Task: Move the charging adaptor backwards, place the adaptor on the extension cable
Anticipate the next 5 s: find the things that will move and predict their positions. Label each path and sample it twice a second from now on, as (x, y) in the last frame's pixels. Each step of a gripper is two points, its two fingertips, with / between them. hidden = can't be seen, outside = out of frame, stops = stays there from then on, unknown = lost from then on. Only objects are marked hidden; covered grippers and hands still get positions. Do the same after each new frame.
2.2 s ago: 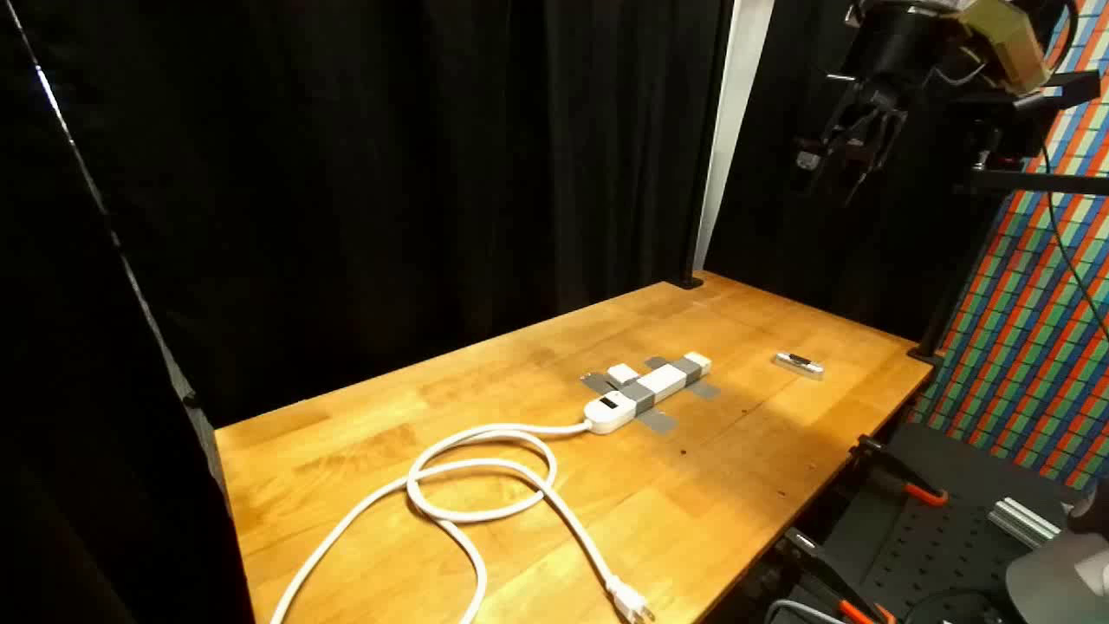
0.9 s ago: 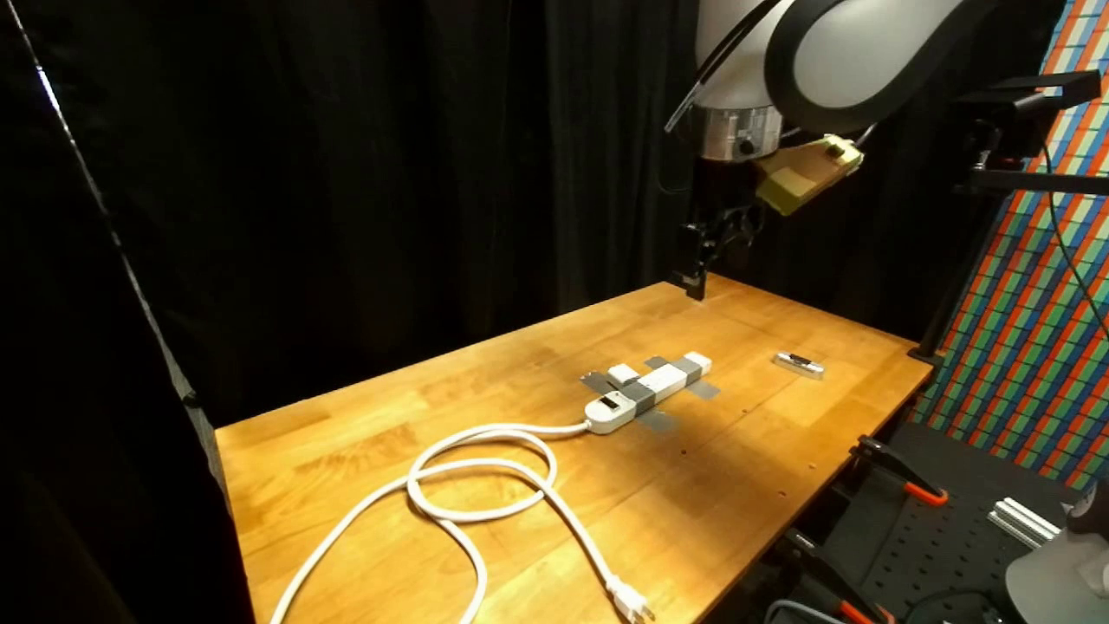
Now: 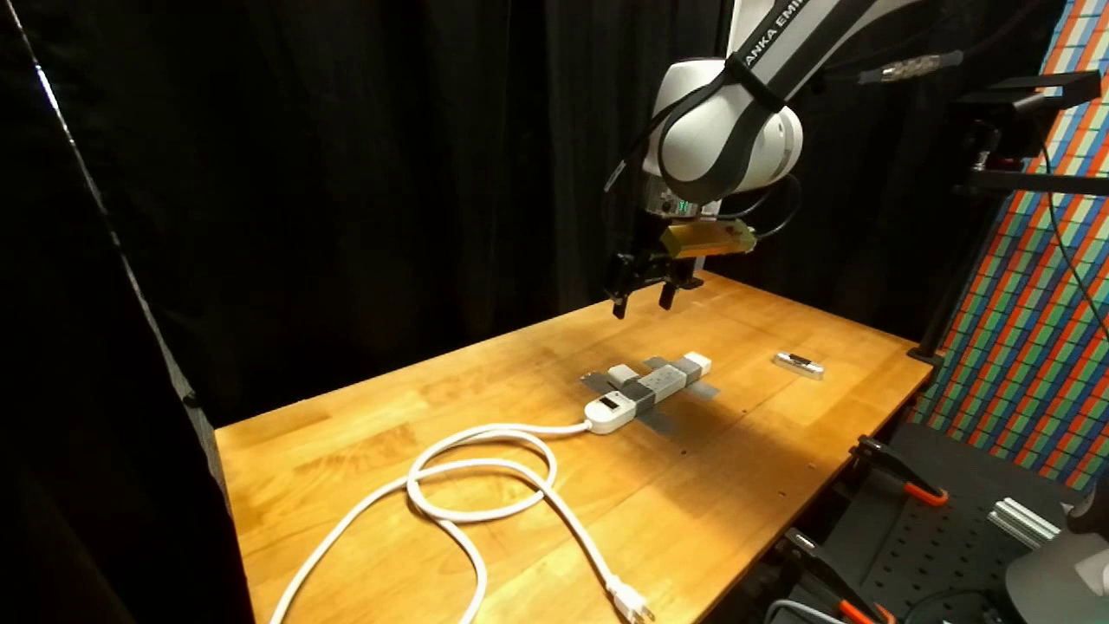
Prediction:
white charging adaptor: (622, 374) (622, 374) (622, 374) (623, 374) (620, 373) (604, 369) (593, 366) (593, 367) (594, 369) (595, 373) (596, 380)
gripper: (663, 307)/(620, 317) (659, 341)/(619, 354) (656, 352)/(618, 368) (643, 362)/(606, 380) (631, 372)/(612, 382) (615, 359)/(596, 367) (595, 361)/(572, 368) (606, 329)/(567, 344) (619, 344)/(575, 353) (617, 363)/(572, 372) (620, 366)/(578, 382)

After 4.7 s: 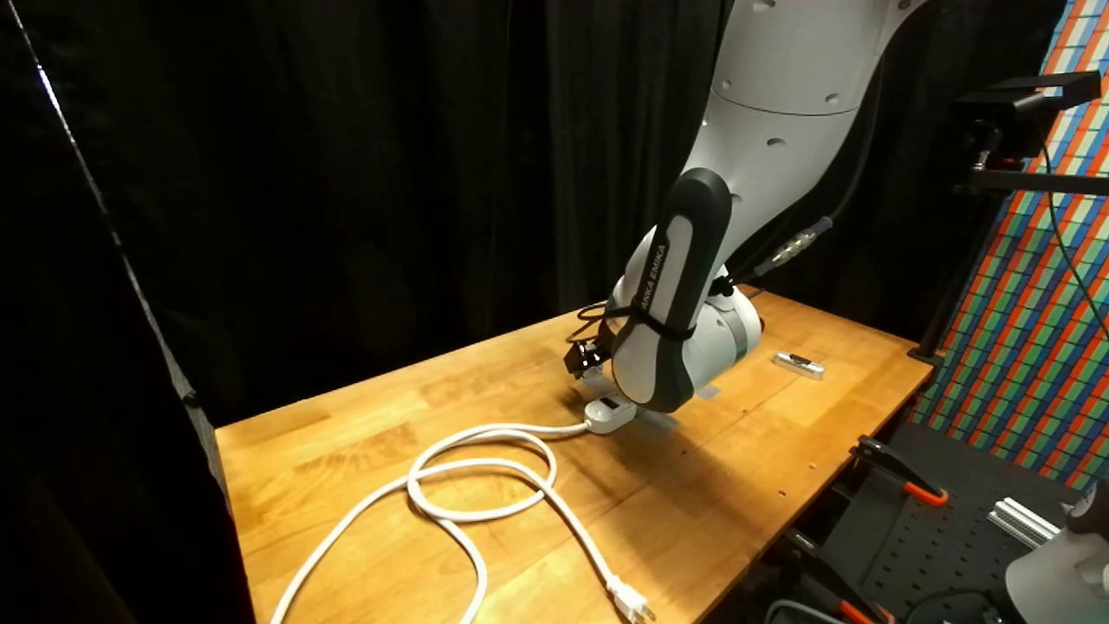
white charging adaptor: (596, 376) (596, 383) hidden hidden hidden hidden (705, 291) (699, 279) (698, 315) (716, 337) (725, 340)
gripper: (619, 363)/(576, 375) (615, 366)/(574, 383) (601, 358)/(561, 376) (600, 356)/(573, 368) (603, 356)/(582, 365) (624, 344)/(606, 357) (702, 300)/(685, 320) (699, 270)/(690, 292) (693, 314)/(693, 332) (709, 336)/(719, 349) (722, 341)/(736, 352)

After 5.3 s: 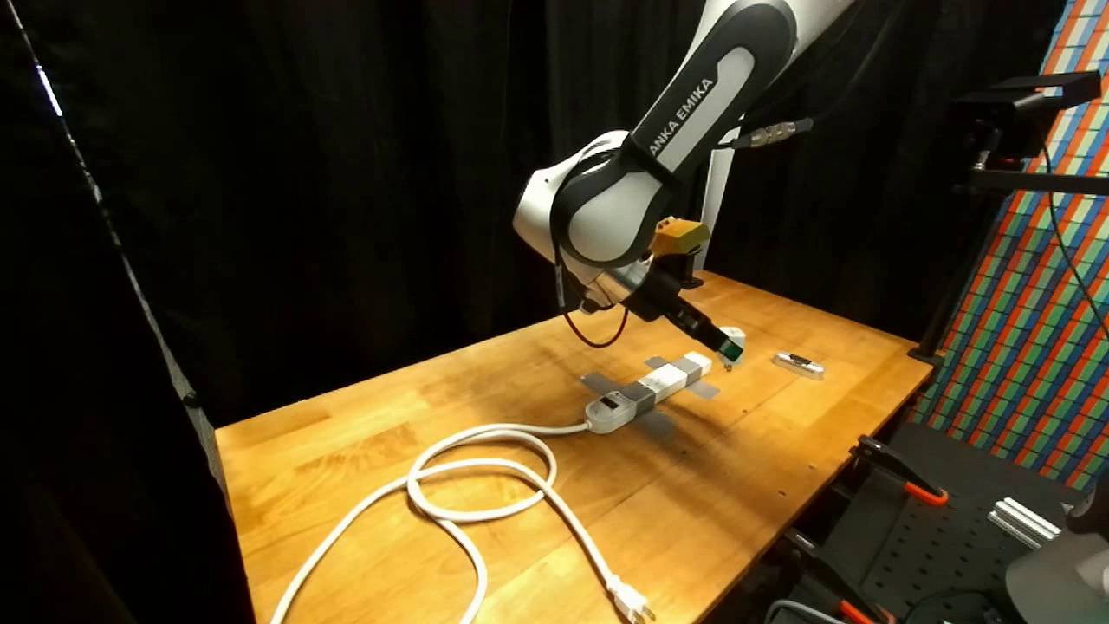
white charging adaptor: (730, 341) (698, 343) (672, 336) (665, 344) (661, 349) (664, 352) stops
gripper: (722, 341)/(736, 352) (686, 344)/(703, 352) (661, 334)/(679, 339) (651, 341)/(670, 346) (649, 346)/(668, 353) (654, 349)/(673, 357) (657, 351)/(676, 359) stops

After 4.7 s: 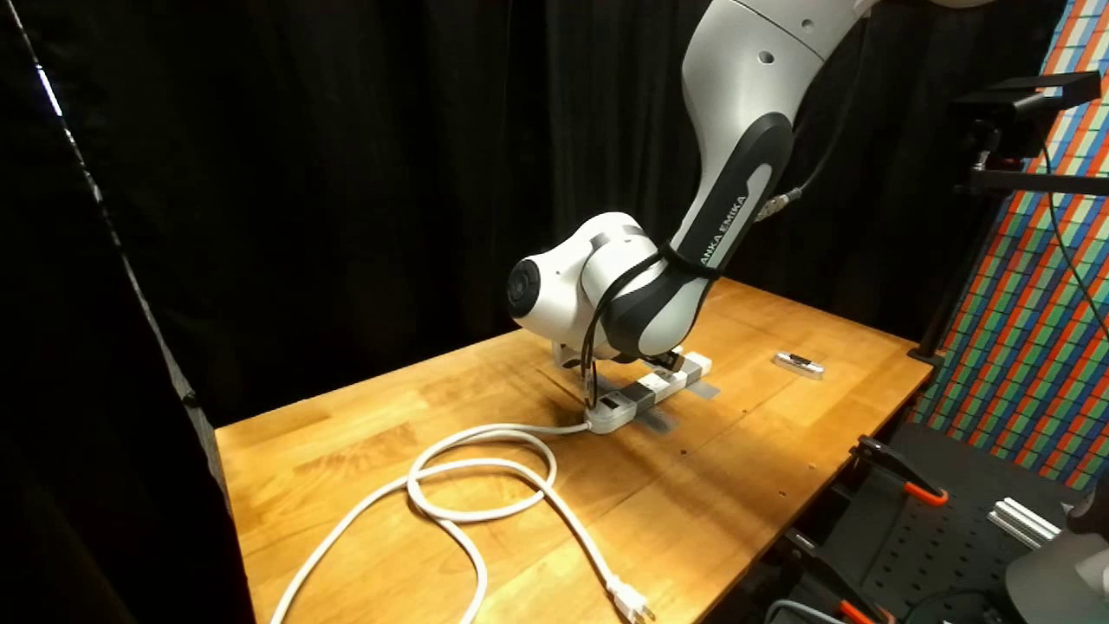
white charging adaptor: (669, 355) (671, 359) (669, 361) (669, 361) (668, 361) (674, 357) (681, 354) (679, 355) (677, 349) (683, 326) (696, 305)
gripper: (655, 354)/(676, 363) (655, 358)/(677, 367) (654, 355)/(675, 367) (655, 354)/(675, 366) (654, 354)/(674, 366) (656, 353)/(675, 363) (669, 353)/(688, 361) (668, 353)/(687, 362) (659, 350)/(677, 360) (663, 324)/(679, 335) (687, 301)/(701, 311)

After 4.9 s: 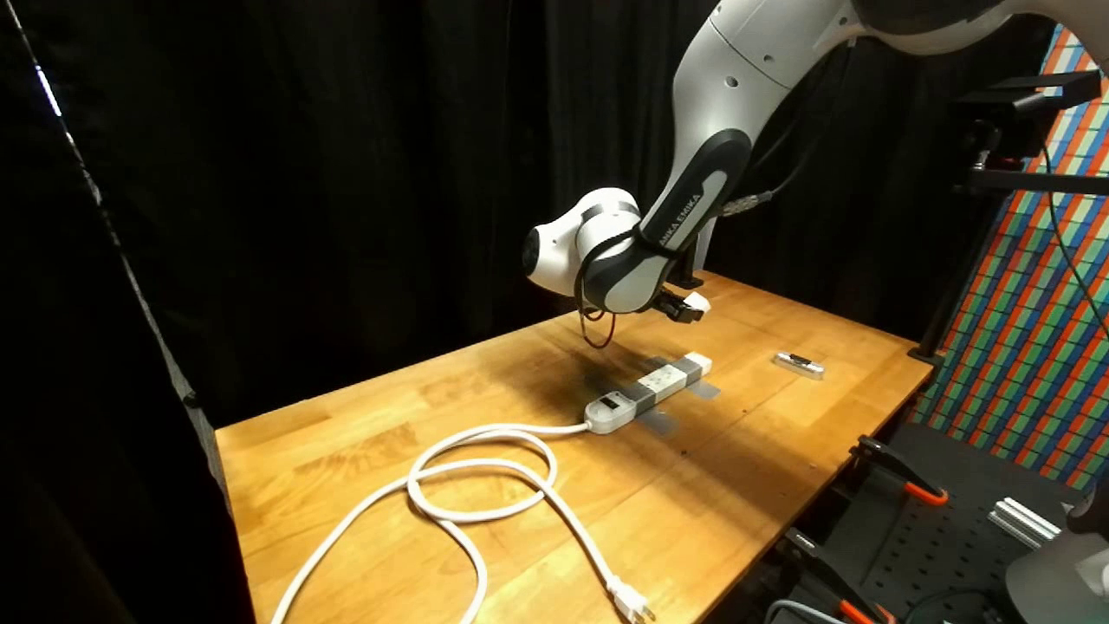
white charging adaptor: (693, 305) (712, 309) (719, 327) (719, 335) (719, 342) (716, 347) (703, 342) (690, 341) (674, 336) (652, 312) (653, 339)
gripper: (683, 303)/(698, 314) (704, 306)/(719, 316) (709, 325)/(723, 335) (708, 334)/(722, 344) (710, 344)/(724, 354) (709, 346)/(723, 356) (698, 343)/(713, 353) (686, 346)/(702, 357) (666, 332)/(681, 343) (641, 310)/(658, 317) (645, 346)/(664, 350)

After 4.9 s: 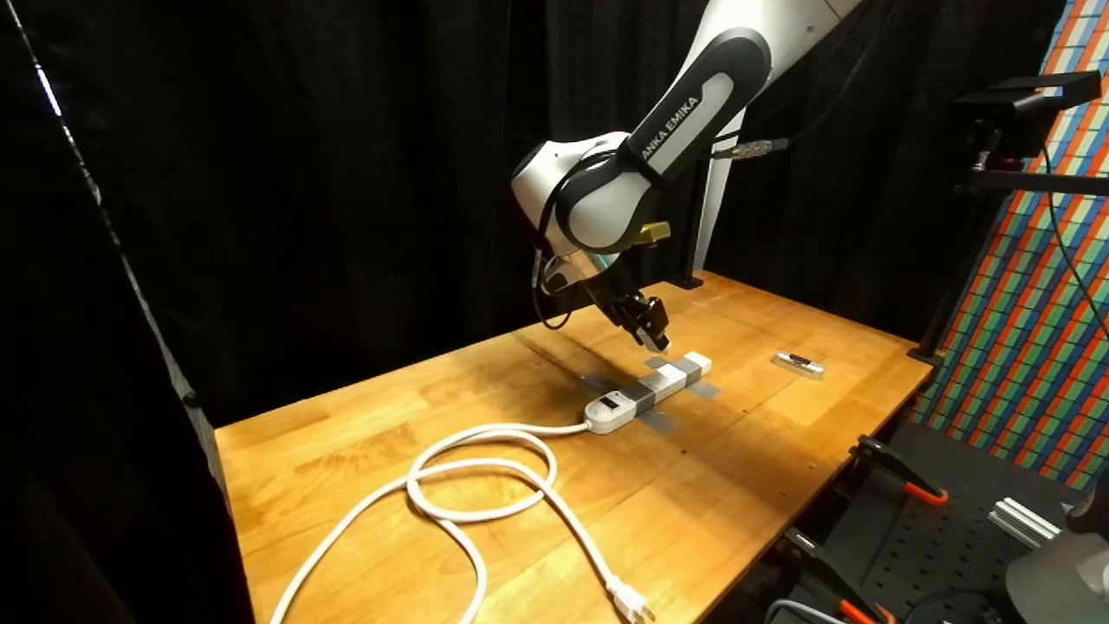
white charging adaptor: (653, 336) (649, 353) (650, 359) (648, 359) (646, 359) (648, 360) (649, 362) (650, 361) (653, 359) stops
gripper: (645, 340)/(663, 344) (639, 363)/(658, 368) (640, 359)/(659, 366) (640, 363)/(658, 371) (638, 360)/(653, 369) (641, 362)/(656, 370) (642, 363)/(657, 372) (642, 363)/(657, 372) (644, 363)/(661, 370) stops

